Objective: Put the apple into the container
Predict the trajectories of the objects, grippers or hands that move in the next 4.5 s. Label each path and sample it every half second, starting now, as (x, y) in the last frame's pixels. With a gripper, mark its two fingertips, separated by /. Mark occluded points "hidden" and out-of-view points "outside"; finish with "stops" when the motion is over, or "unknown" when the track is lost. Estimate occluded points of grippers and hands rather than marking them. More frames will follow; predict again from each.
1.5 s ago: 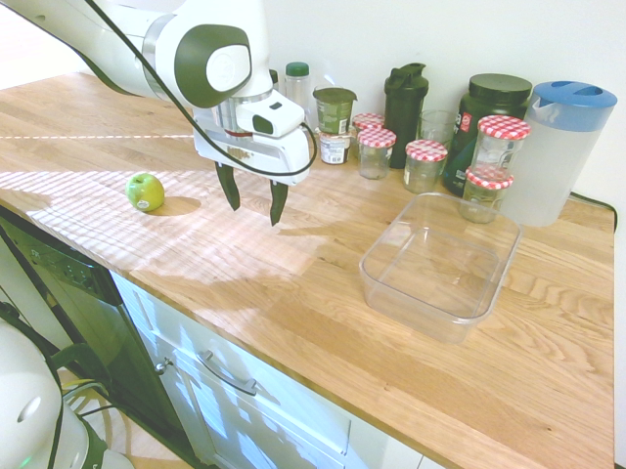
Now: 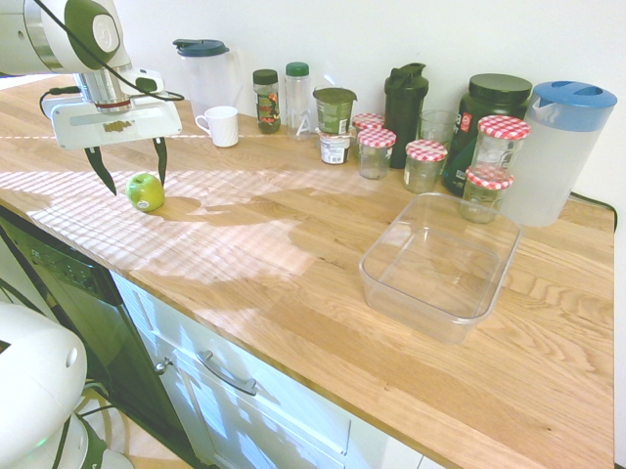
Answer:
green apple: (145, 192) (145, 192) (145, 192) (165, 182) (258, 151) (353, 161) (404, 211) (433, 245) (433, 257) (433, 261)
gripper: (163, 181)/(119, 189) (166, 188)/(124, 196) (168, 190)/(127, 199) (169, 180)/(136, 185) (254, 127)/(220, 125) (388, 174)/(352, 161) (438, 232)/(401, 213) (452, 262)/(417, 243) (449, 271)/(415, 251) (460, 265)/(419, 242)

